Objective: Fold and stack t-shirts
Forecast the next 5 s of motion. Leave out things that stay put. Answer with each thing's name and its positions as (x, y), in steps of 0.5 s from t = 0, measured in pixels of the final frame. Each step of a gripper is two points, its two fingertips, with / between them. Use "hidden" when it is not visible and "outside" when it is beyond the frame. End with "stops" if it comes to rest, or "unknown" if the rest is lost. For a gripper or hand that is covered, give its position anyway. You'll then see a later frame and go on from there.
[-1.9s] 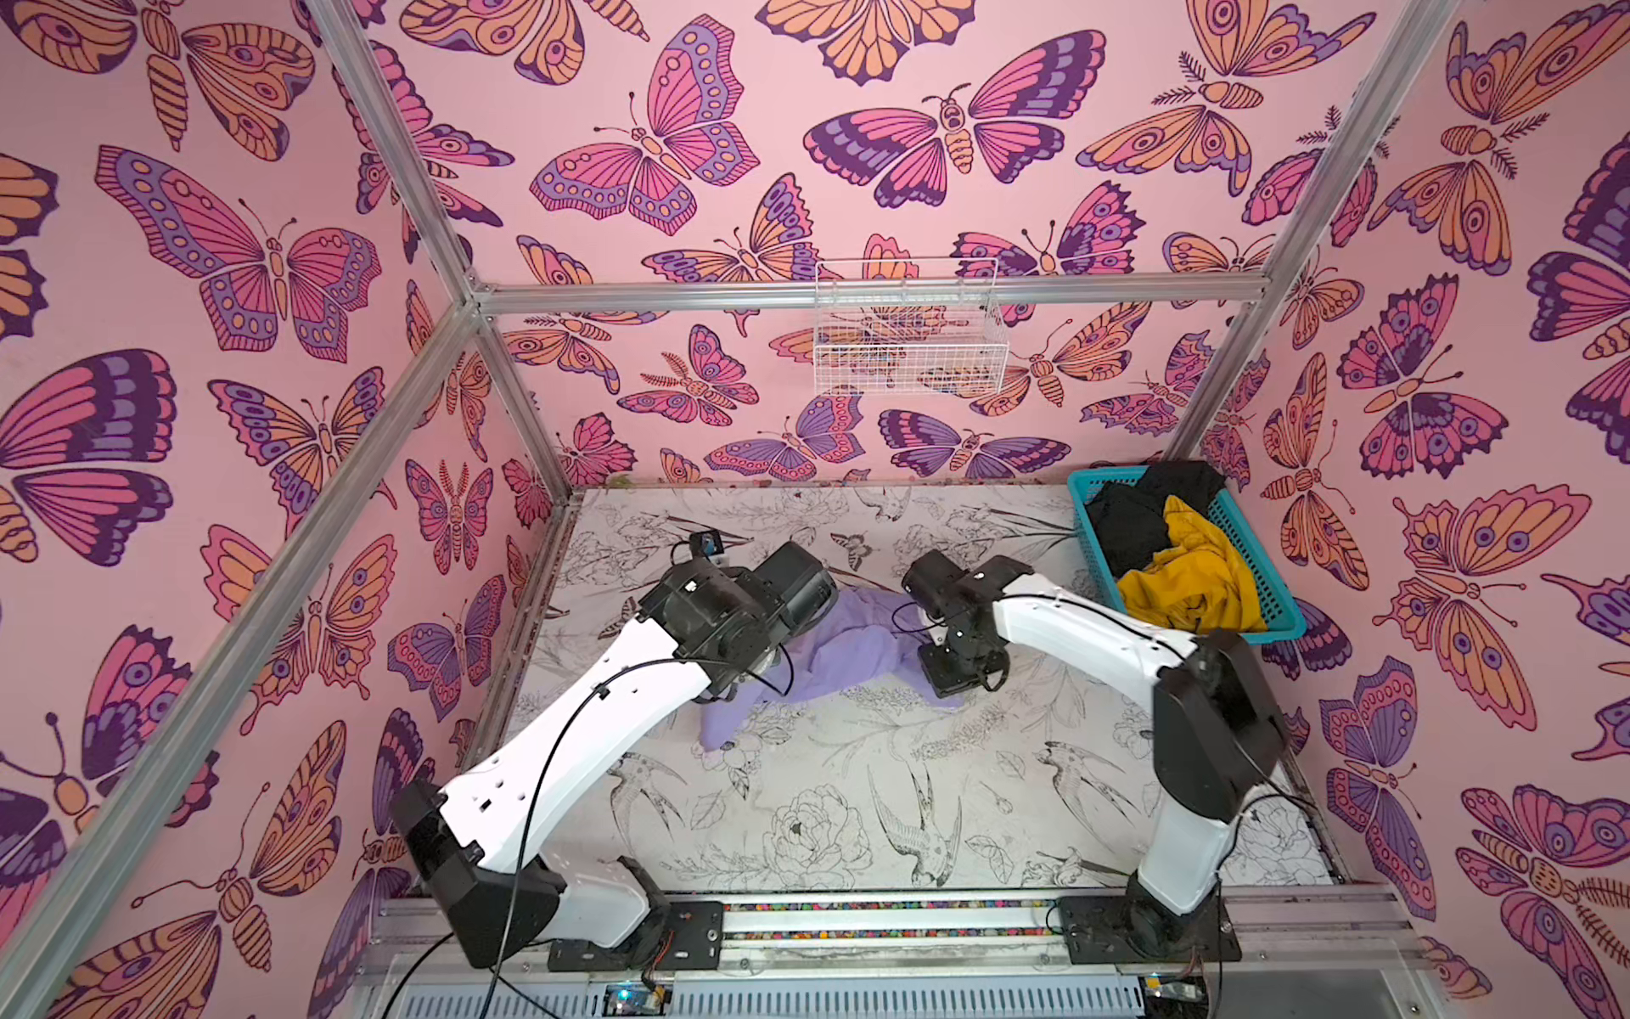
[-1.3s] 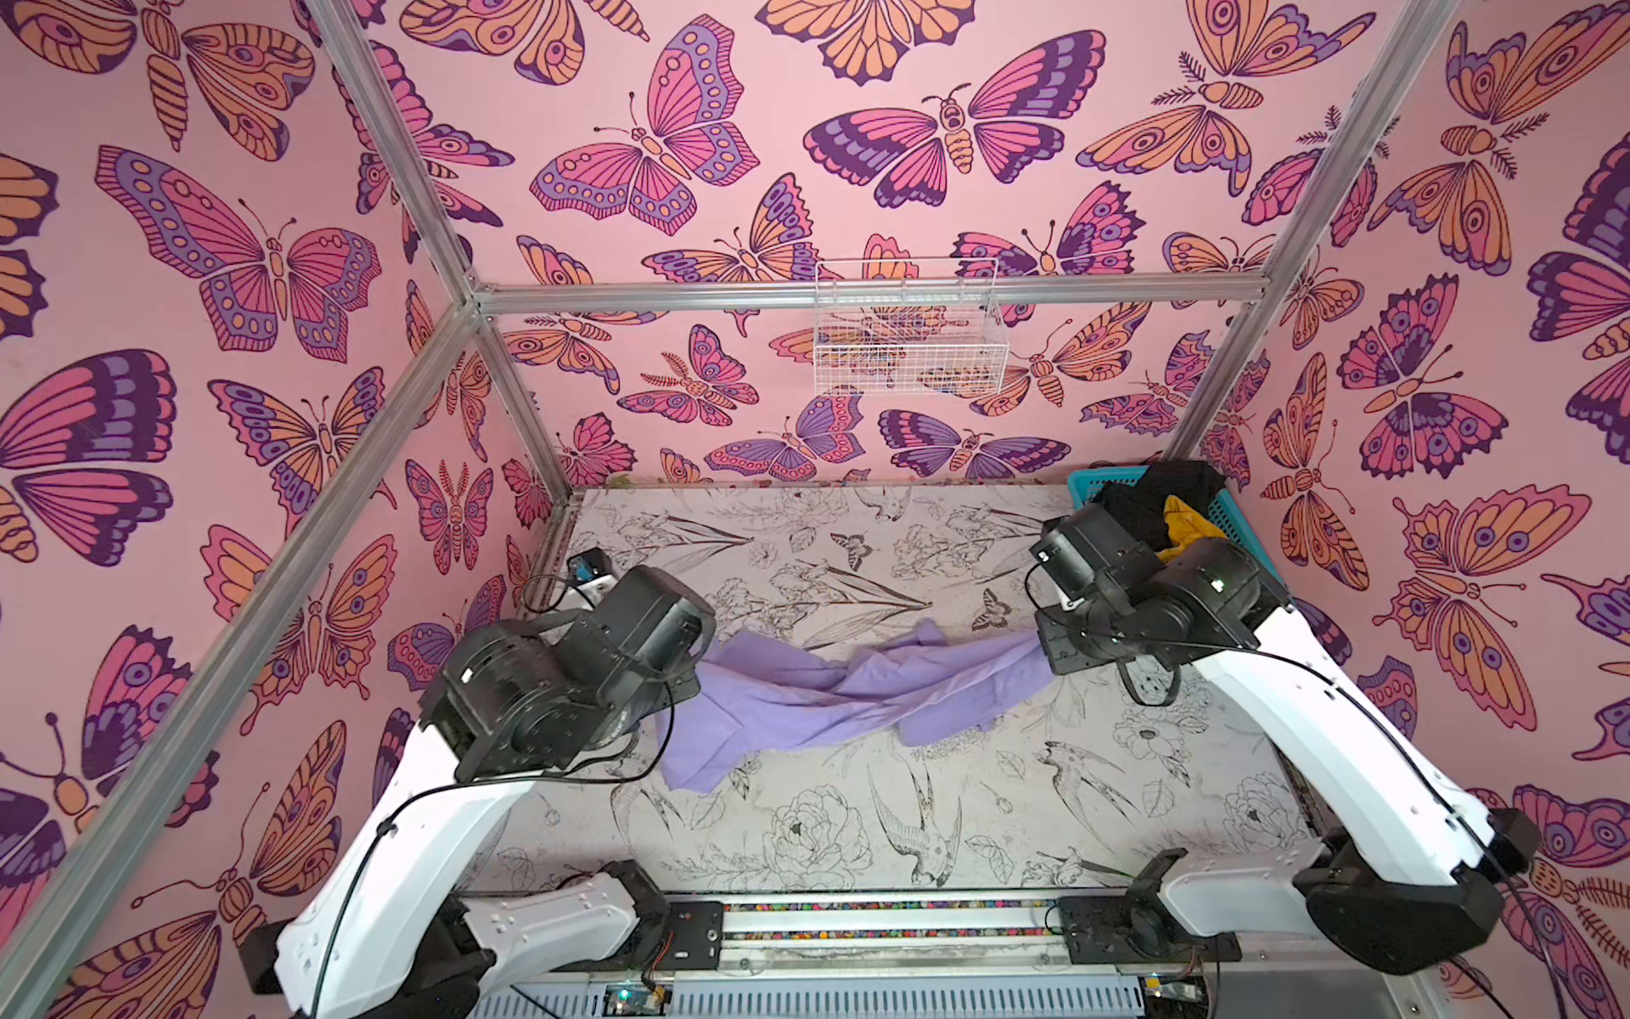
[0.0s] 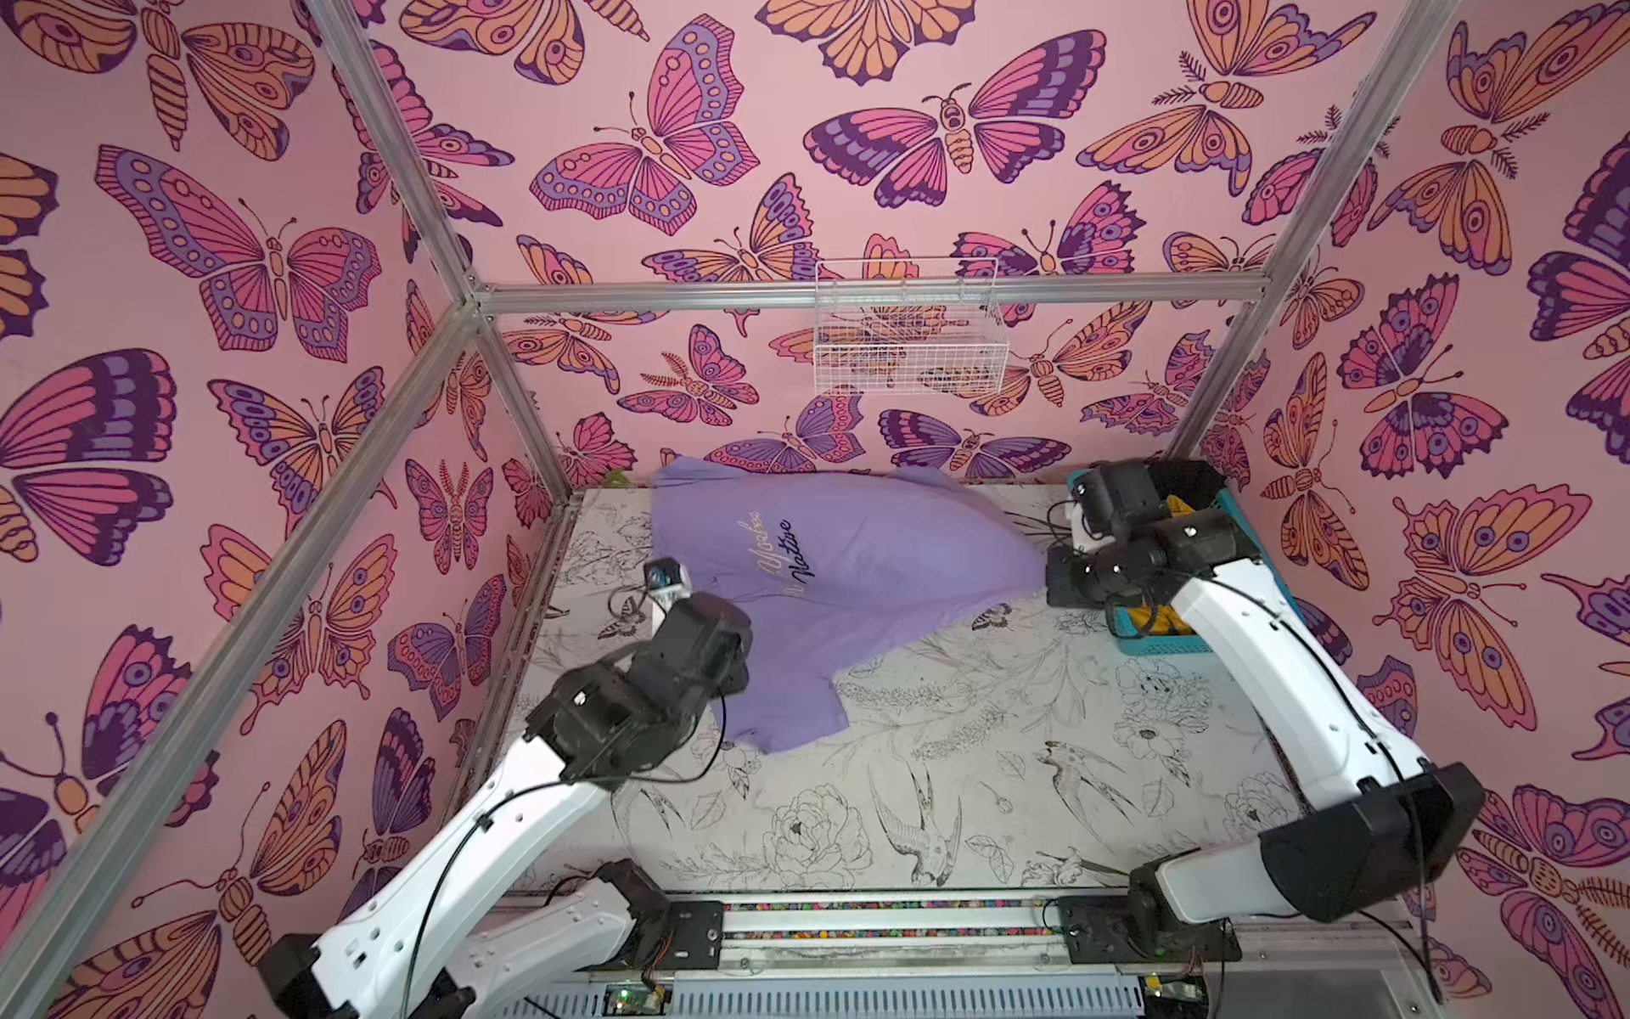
purple t-shirt: (830, 578) (876, 604) (876, 604) (876, 605) (876, 609) (876, 609) (876, 609) (870, 623) (858, 653) (853, 665) (853, 665)
robot's left gripper: (686, 647)/(730, 635) (696, 674)/(769, 643) (786, 669)/(786, 669) (781, 716)/(782, 716) (750, 806)/(751, 806) (752, 752)/(753, 752) (769, 687)/(770, 687) (762, 709)/(763, 709) (741, 790)/(742, 790) (740, 655)/(780, 641) (724, 696)/(748, 687)
robot's right gripper: (1058, 588)/(1060, 588) (1036, 672)/(1109, 676) (1028, 592)/(1029, 592) (1038, 596)/(1040, 596) (1069, 612)/(1071, 612) (1047, 635)/(1048, 635) (1031, 629)/(1033, 629) (1041, 632)/(1042, 632) (1043, 650)/(1045, 650) (974, 633)/(997, 632) (953, 633)/(1003, 653)

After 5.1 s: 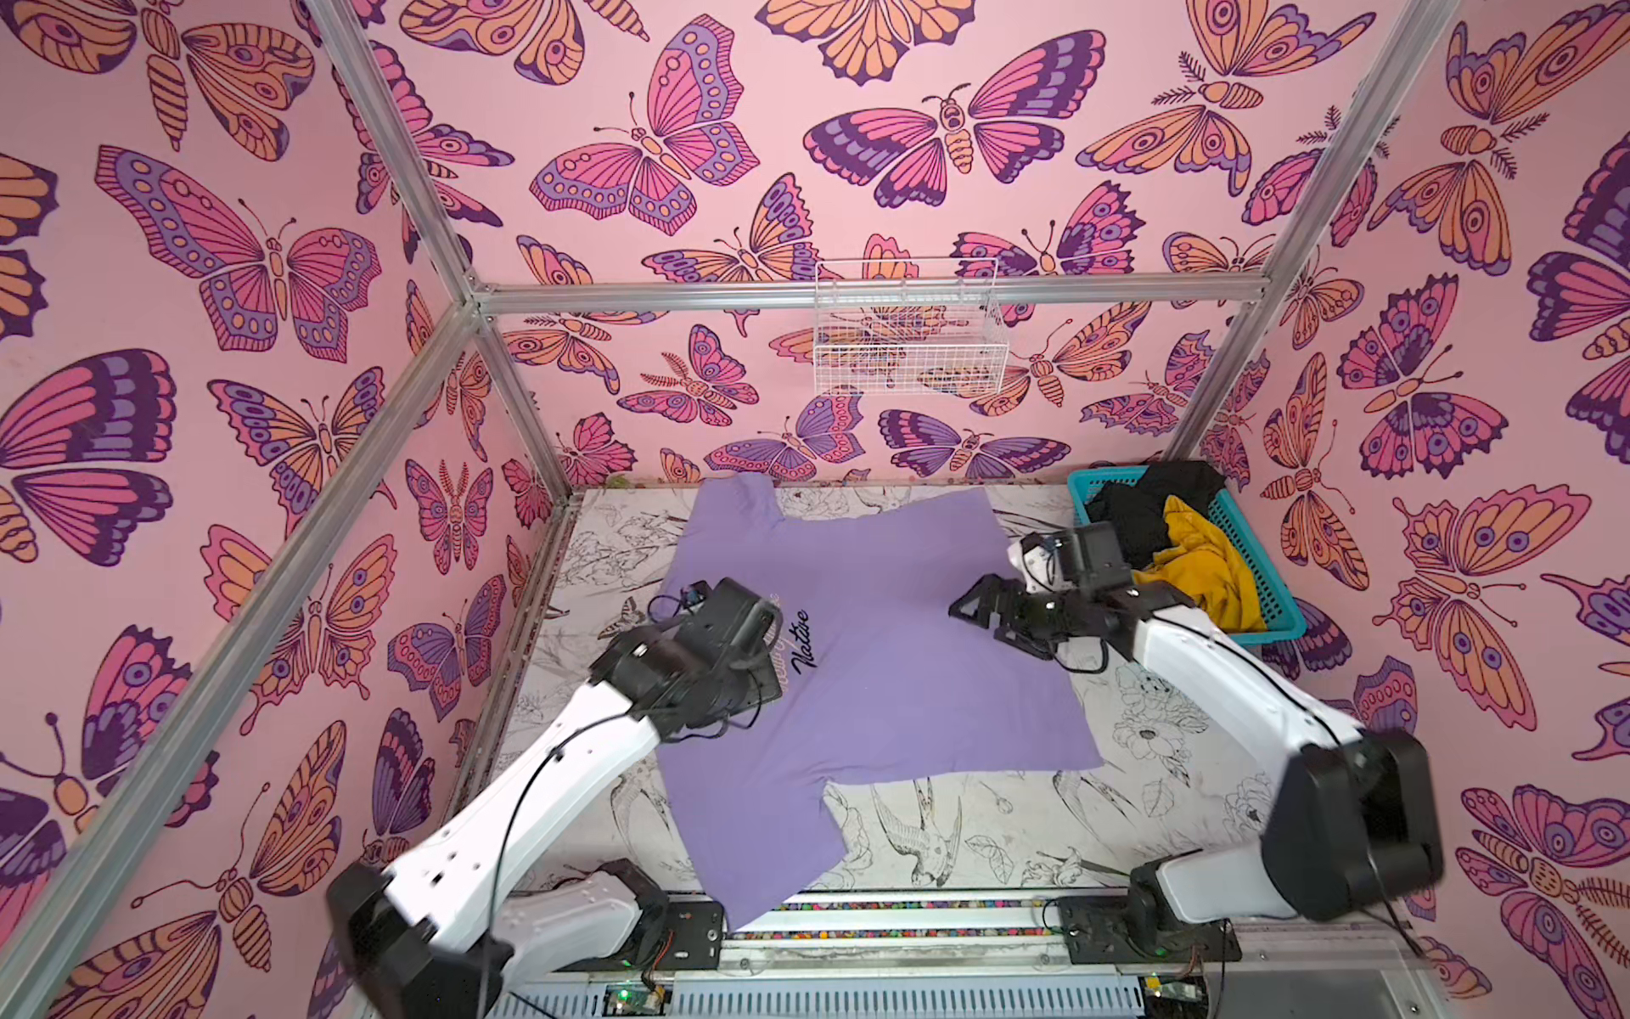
robot's left gripper: (724, 691)/(765, 674) (765, 560)/(802, 553) (714, 529)/(753, 505) (702, 579)/(757, 550) (740, 690)/(800, 687) (724, 689)/(798, 679) (694, 728)/(746, 724) (720, 839)/(769, 829) (713, 896)/(758, 875) (738, 884)/(739, 884) (728, 770)/(729, 770)
robot's right gripper: (952, 609)/(994, 634) (983, 416)/(960, 454) (1044, 390)/(992, 428) (1033, 513)/(1110, 521) (1061, 625)/(1146, 619) (1049, 649)/(1132, 638) (1088, 624)/(1139, 618) (1077, 613)/(1128, 615) (1062, 604)/(1112, 607) (1078, 600)/(1131, 603) (1072, 615)/(1124, 617)

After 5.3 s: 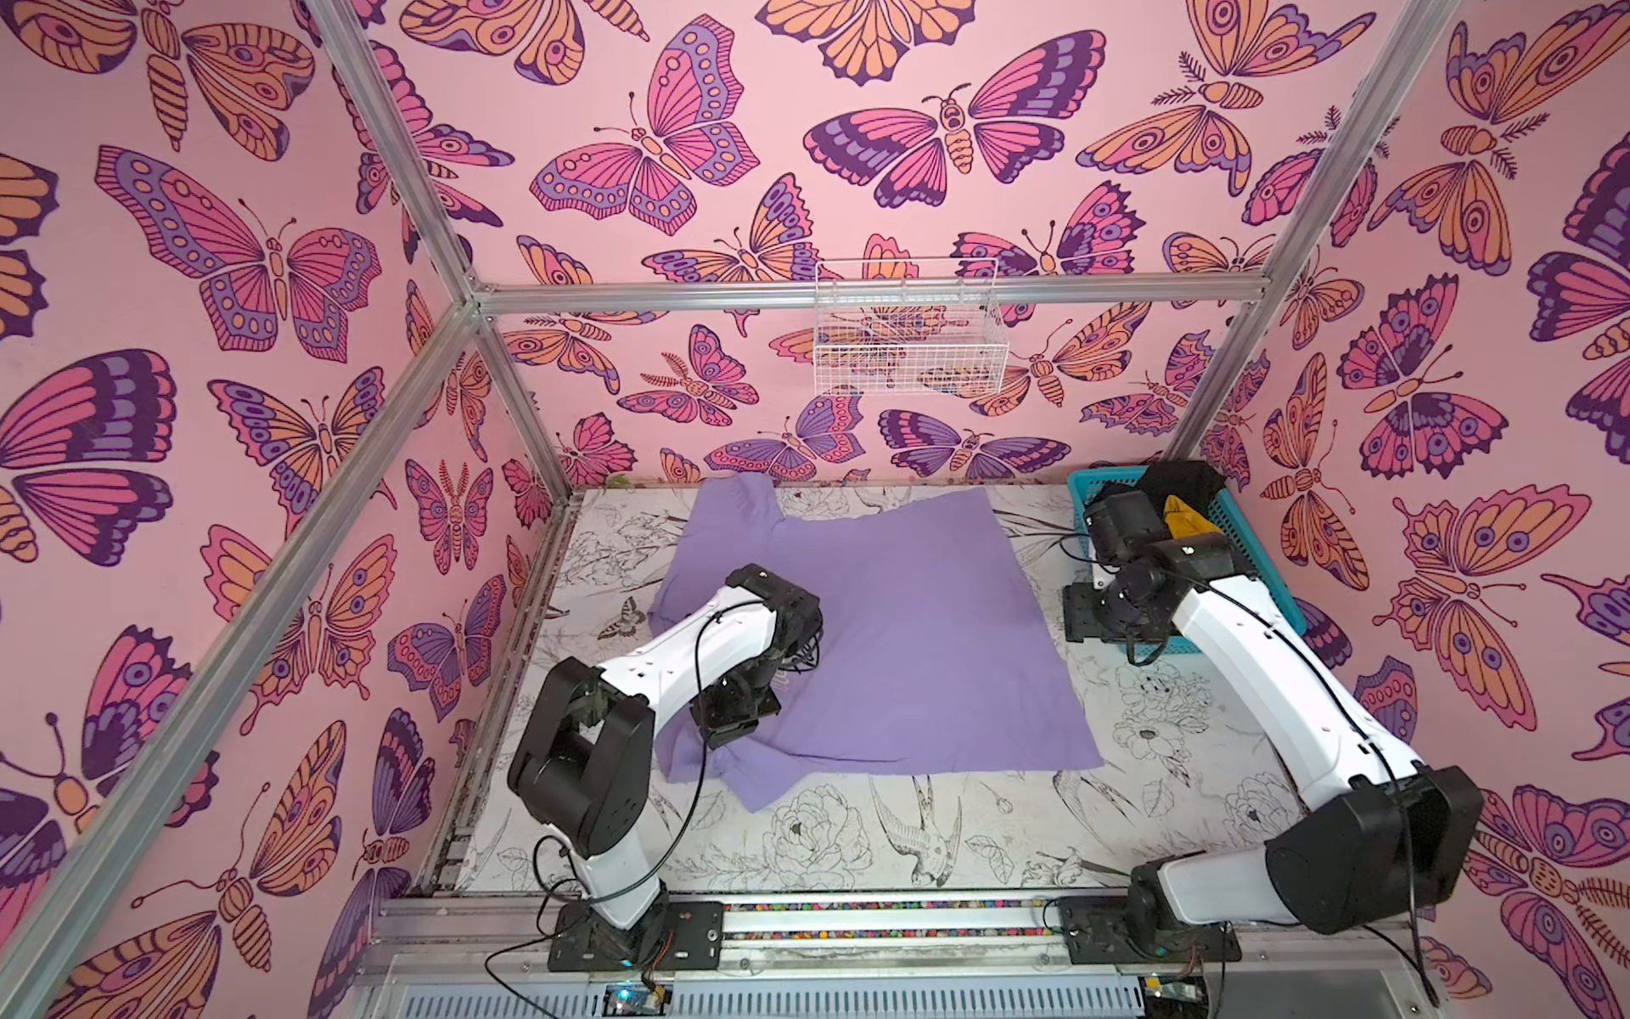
purple t-shirt: (861, 642) (866, 624) (866, 616) (866, 614) (866, 614) (858, 606) (858, 596) (856, 595) (854, 594) (853, 608) (852, 631)
robot's left gripper: (713, 744)/(713, 744) (701, 680)/(702, 680) (705, 650)/(706, 650) (700, 645)/(701, 645) (696, 644)/(697, 644) (692, 643)/(692, 643) (688, 628)/(689, 627) (689, 632)/(690, 632) (684, 639)/(685, 639) (696, 746)/(697, 746) (705, 820)/(706, 820)
robot's right gripper: (1071, 628)/(1120, 629) (1067, 649)/(1114, 650) (1056, 726)/(1091, 731) (1036, 759)/(1069, 767) (1042, 761)/(1045, 762) (1049, 676)/(1052, 677) (1033, 600)/(1036, 600) (1012, 586)/(1015, 587) (1029, 603)/(1032, 603) (1042, 696)/(1045, 696) (1066, 745)/(1069, 745)

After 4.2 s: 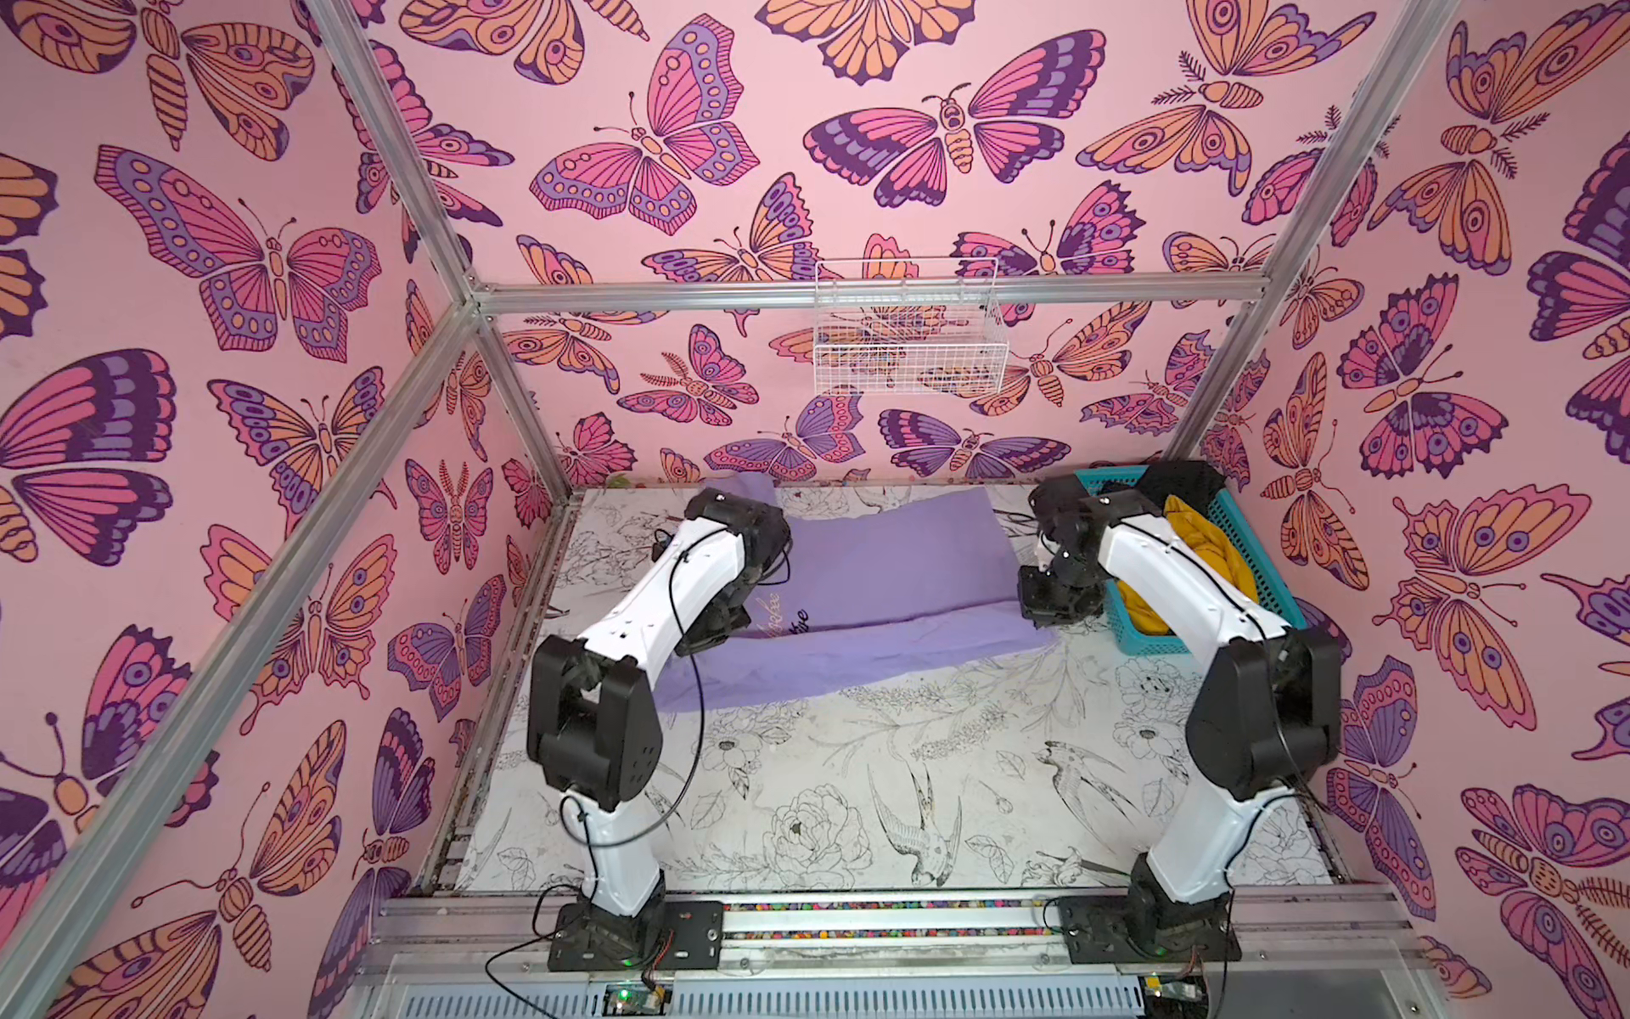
purple t-shirt: (853, 594) (852, 617) (851, 641) (851, 662) (854, 672) (856, 671) (863, 653) (868, 639) stops
robot's left gripper: (682, 653)/(683, 653) (706, 782)/(707, 781) (703, 828)/(704, 828) (705, 850)/(706, 850) (717, 842)/(717, 842) (705, 802)/(706, 802) (694, 726)/(694, 726) (693, 694)/(693, 694) (672, 676)/(709, 668) (675, 640)/(713, 626) (713, 689)/(758, 676)
robot's right gripper: (1035, 624)/(1039, 625) (1052, 715)/(1055, 716) (1072, 753)/(1075, 753) (1091, 774)/(1095, 775) (1097, 787)/(1100, 788) (1070, 722)/(1073, 723) (1058, 691)/(1061, 691) (1049, 656)/(1052, 657) (1012, 641)/(1042, 645) (1039, 637)/(1052, 639) (1045, 672)/(1046, 672)

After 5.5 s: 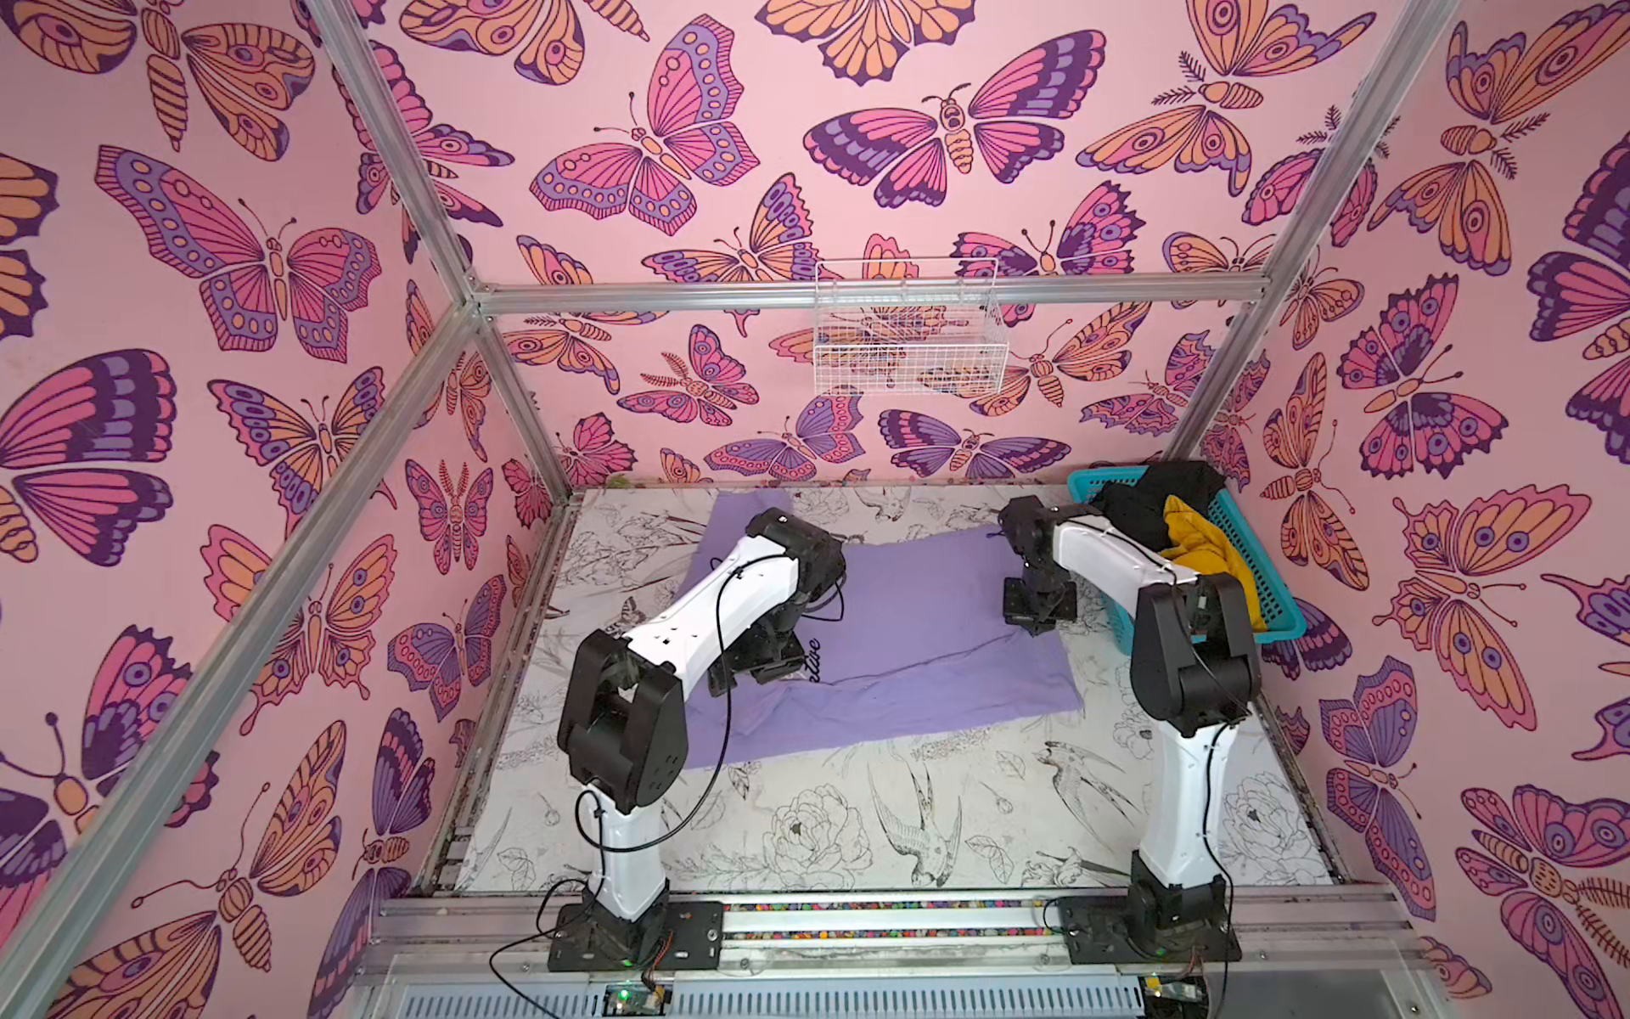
robot's right gripper: (1033, 633)/(1034, 633) (1027, 598)/(1028, 598) (1027, 606)/(1054, 608) (1018, 618)/(1038, 620) (1021, 626)/(1031, 627) (1021, 624)/(1026, 624) (1038, 640)/(1039, 640) (1060, 634)/(1062, 635) (1053, 631)/(1054, 631) (1044, 621)/(1070, 621) (1068, 684)/(1093, 685)

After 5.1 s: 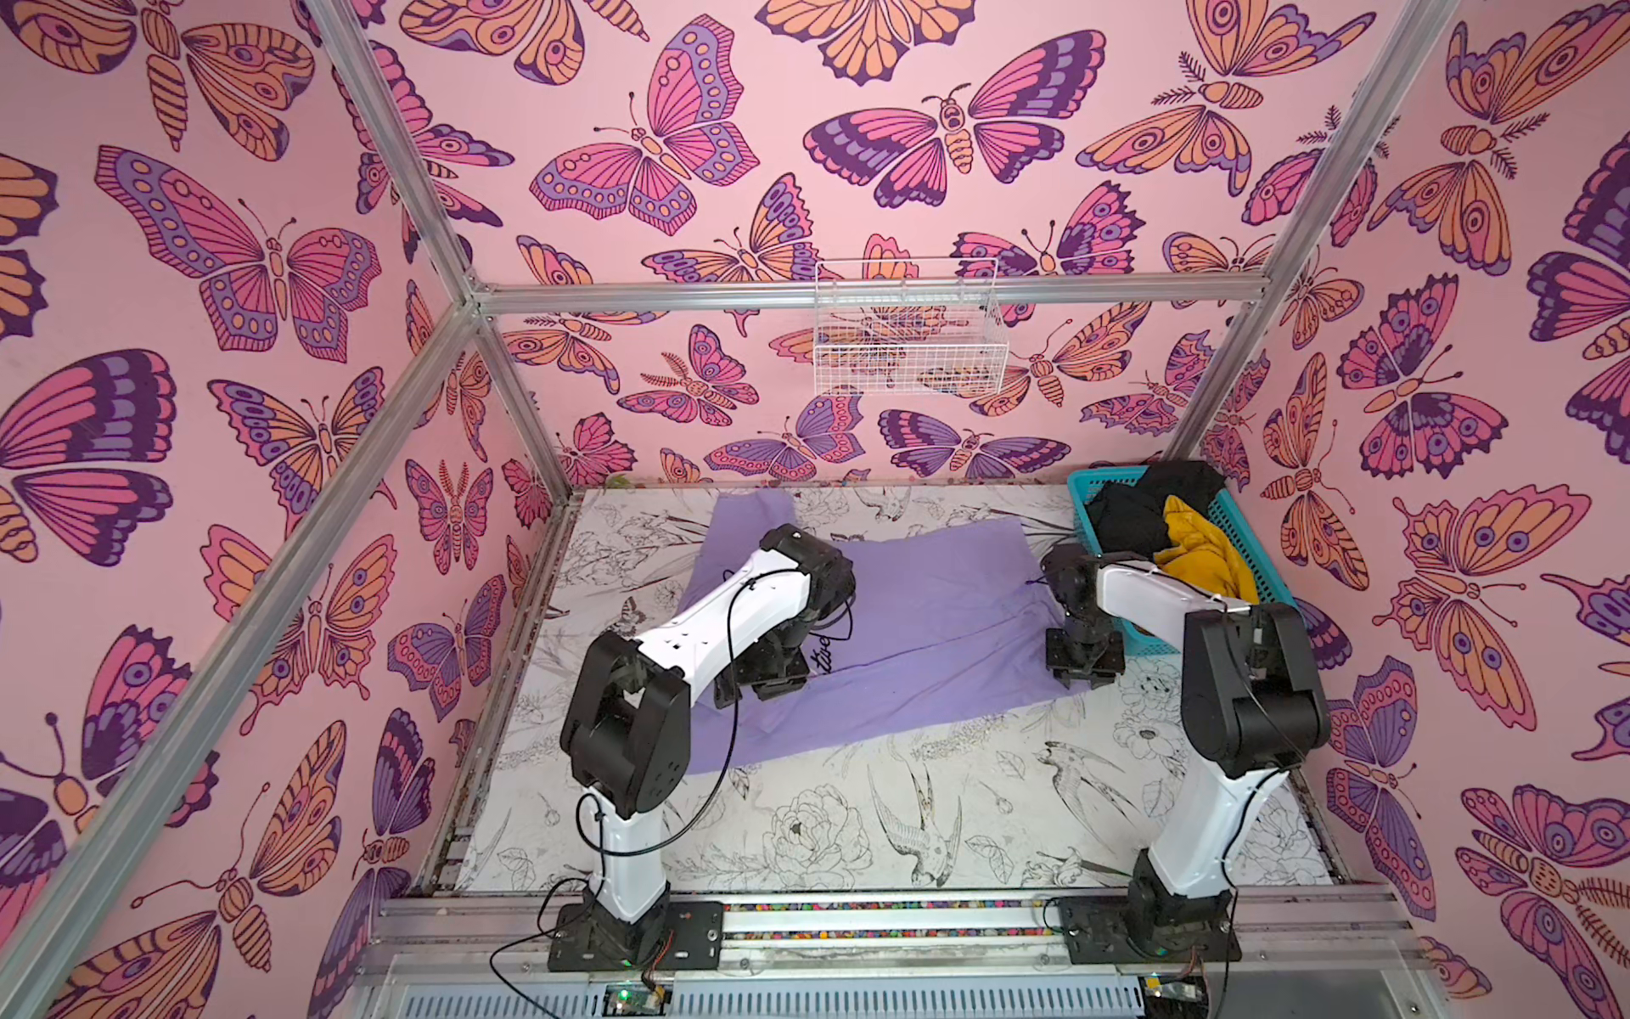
robot's right gripper: (1067, 685)/(1091, 687) (1071, 662)/(1094, 665) (1066, 659)/(1088, 662) (1066, 669)/(1080, 672) (1072, 672)/(1074, 672) (1085, 682)/(1087, 682) (1088, 705)/(1098, 707) (1073, 651)/(1083, 652) (1057, 622)/(1066, 624) (1055, 646)/(1065, 648) (1059, 645)/(1061, 645)

